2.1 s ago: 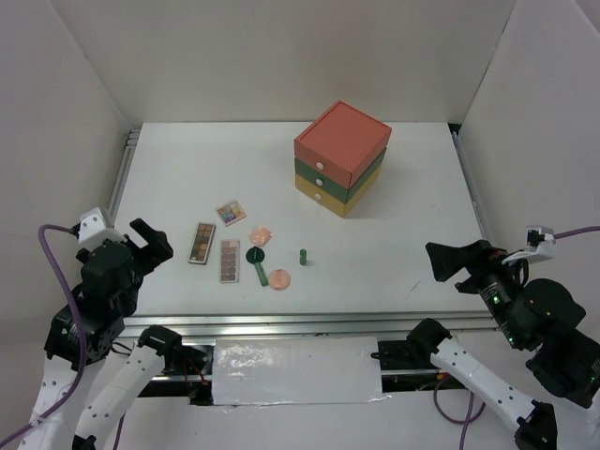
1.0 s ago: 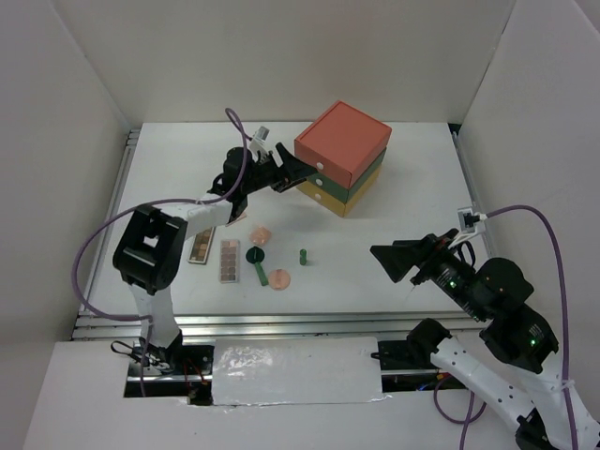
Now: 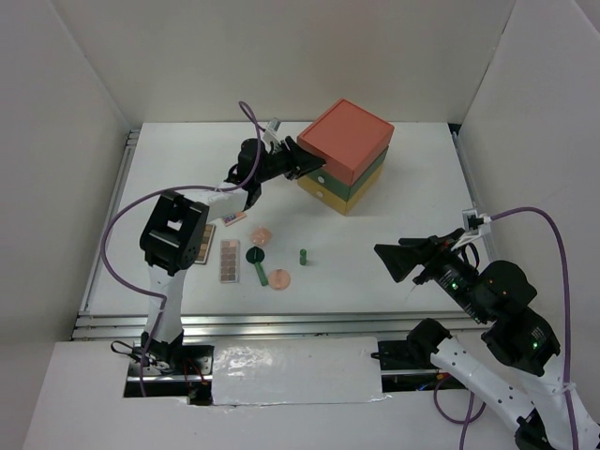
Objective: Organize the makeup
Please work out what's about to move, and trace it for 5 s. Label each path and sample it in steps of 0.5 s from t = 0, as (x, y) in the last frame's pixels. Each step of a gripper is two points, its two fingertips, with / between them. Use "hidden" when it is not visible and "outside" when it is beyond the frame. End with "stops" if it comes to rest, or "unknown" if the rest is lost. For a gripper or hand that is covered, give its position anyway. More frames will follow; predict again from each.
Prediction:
red drawer: (341, 147) (342, 146) (332, 154) (323, 159) stops
dark green lipstick tube: (303, 257) (303, 257) (303, 257) (303, 257) (303, 257) (303, 257) (303, 257) (301, 253) (288, 206) (311, 141) (315, 164)
robot's left gripper: (320, 164)/(324, 160) (321, 162)/(324, 159) (308, 171)/(311, 168) (293, 180)/(303, 171) (252, 183)/(272, 169) (198, 217)/(228, 206) (183, 233)/(216, 226) (182, 236)/(216, 229) stops
robot's right gripper: (375, 240)/(398, 236) (375, 240)/(399, 235) (375, 240)/(399, 235) (357, 240)/(382, 235) (307, 251)/(337, 249) (296, 251)/(313, 249) (296, 250)/(309, 248) (300, 251)/(307, 250) (287, 191)/(294, 190) (309, 128)/(316, 129) (296, 141)/(328, 145)

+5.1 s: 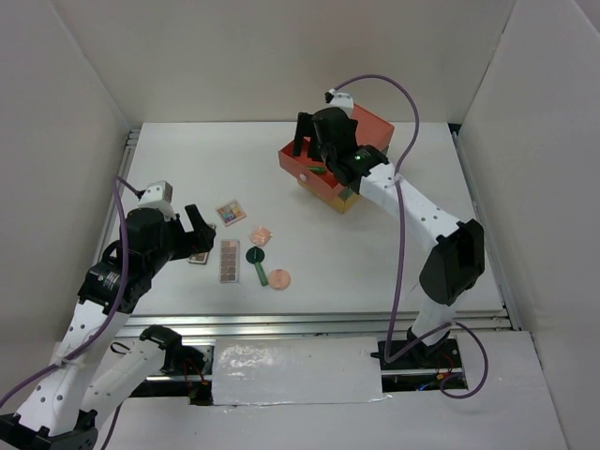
red drawer: (322, 159) (322, 159) (322, 159) (322, 159) (322, 159) (322, 159) (322, 159) (323, 159) (332, 153) (342, 146) (344, 144)
robot's left gripper: (181, 236)/(214, 230) (160, 242)/(193, 229) (154, 244)/(187, 229) (157, 244)/(190, 229) (157, 244)/(190, 229) (163, 240)/(196, 227) (166, 240)/(199, 228) (169, 240)/(201, 228) (169, 240)/(202, 228) (169, 240)/(202, 228) (196, 235)/(224, 225)
robot's right gripper: (298, 141)/(331, 144) (248, 239)/(274, 229) (249, 274)/(268, 266) (255, 275)/(262, 272) (256, 238)/(263, 235) (311, 144)/(318, 143) (298, 155)/(326, 147) (286, 186)/(286, 186) (311, 174)/(311, 174) (323, 163)/(323, 163) (290, 196)/(314, 186)

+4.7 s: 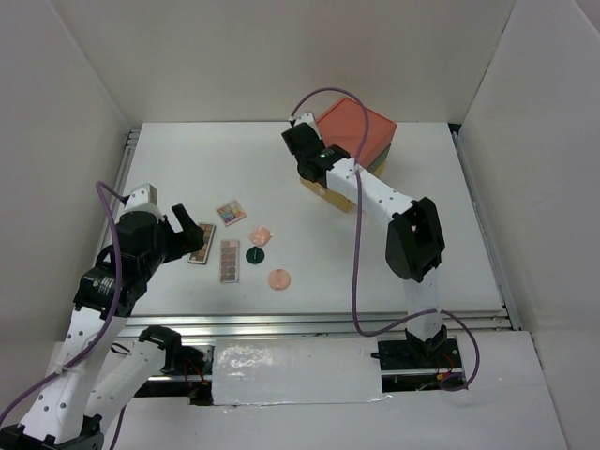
green drawer: (342, 163) (342, 163) (342, 163) (343, 163) (343, 162) (338, 165) (324, 171) (319, 172) stops
robot's left gripper: (169, 240)/(202, 228) (233, 227)/(255, 216) (305, 195)/(319, 182) (318, 177)/(328, 166) (320, 177)/(326, 171) (319, 177)/(323, 173) (296, 184)/(299, 180) (278, 196)/(290, 181) (222, 189)/(244, 169) (156, 240)/(190, 224) (149, 247)/(185, 232)
robot's right gripper: (321, 165)/(322, 165) (315, 183)/(349, 177) (351, 223)/(379, 215) (349, 238)/(373, 226) (347, 239)/(372, 226) (347, 239)/(372, 225) (345, 241)/(370, 228) (334, 240)/(360, 228) (296, 254)/(325, 246) (272, 275)/(291, 268) (280, 276)/(280, 276)

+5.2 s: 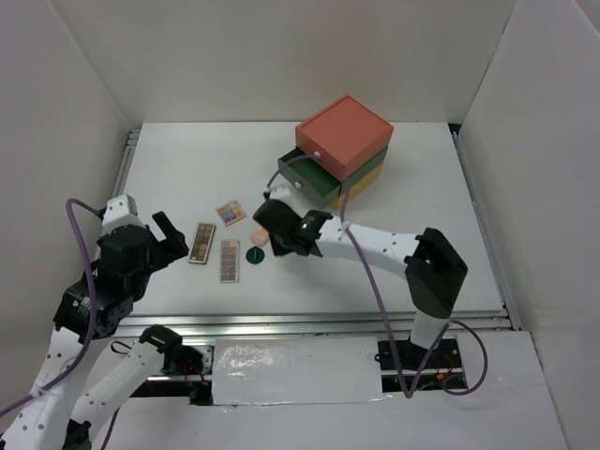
small peach puff with ribbon: (261, 236) (261, 236) (261, 236) (261, 236) (261, 236) (261, 234) (262, 231) hidden hidden (321, 181) (321, 181)
robot's right gripper: (281, 243)/(281, 243) (319, 152)/(319, 152) (310, 161)/(329, 159) (257, 198)/(277, 190) (248, 239)/(266, 232) (257, 237)/(262, 235) (261, 218)/(264, 217) (308, 163)/(313, 162) (294, 178)/(317, 174) (247, 247)/(268, 237) (248, 263)/(265, 255)

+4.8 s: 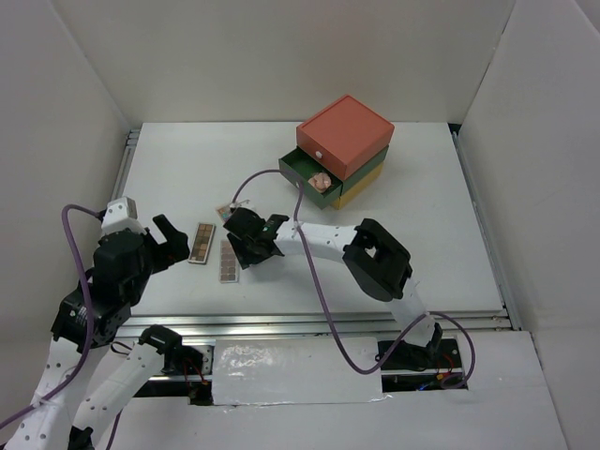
green drawer: (319, 172) (319, 172) (319, 172) (319, 172) (319, 172) (319, 172) (320, 172) (329, 166) (337, 161) stops
robot's left gripper: (151, 246)/(186, 233) (151, 246)/(186, 233) (152, 246)/(187, 233) (152, 246)/(186, 233) (151, 246)/(186, 233) (151, 246)/(186, 233) (151, 246)/(186, 233) (152, 246)/(187, 233) (152, 245)/(187, 233) (156, 245)/(190, 233) (241, 232)/(262, 220)
robot's right gripper: (246, 261)/(265, 253) (253, 257)/(260, 254) (256, 248)/(259, 247) (282, 185)/(285, 184) (306, 162)/(320, 161) (295, 172)/(315, 169) (288, 184)/(289, 183) (310, 175)/(311, 174) (316, 175)/(317, 175) (310, 189)/(315, 186) (329, 184)/(367, 178)

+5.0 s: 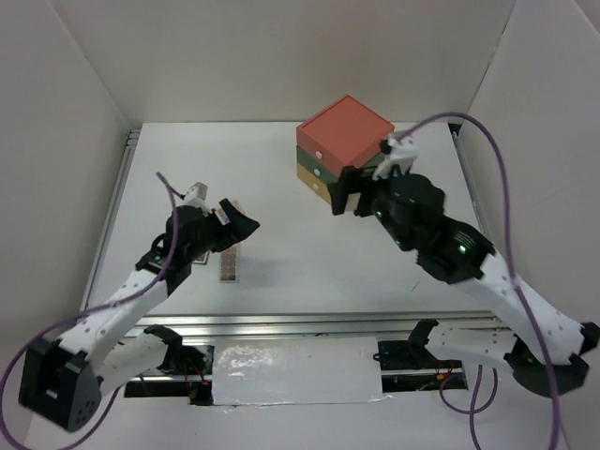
yellow drawer: (336, 178) (336, 178) (336, 178) (336, 178) (336, 178) (336, 178) (331, 181) (315, 191) (311, 193) stops
robot's left gripper: (236, 233)/(258, 222) (291, 198)/(303, 185) (304, 188)/(312, 176) (308, 189)/(314, 178) (312, 192)/(317, 183) (314, 189)/(317, 183) (311, 191)/(313, 186) (292, 204)/(294, 199) (282, 207)/(290, 192) (263, 194)/(281, 177) (214, 255)/(243, 244)
robot's right gripper: (325, 182)/(363, 176) (329, 243)/(354, 229) (339, 253)/(358, 236) (335, 254)/(355, 237) (335, 254)/(355, 237) (334, 255)/(354, 239) (337, 255)/(357, 238) (335, 256)/(355, 239) (326, 257)/(346, 240) stops

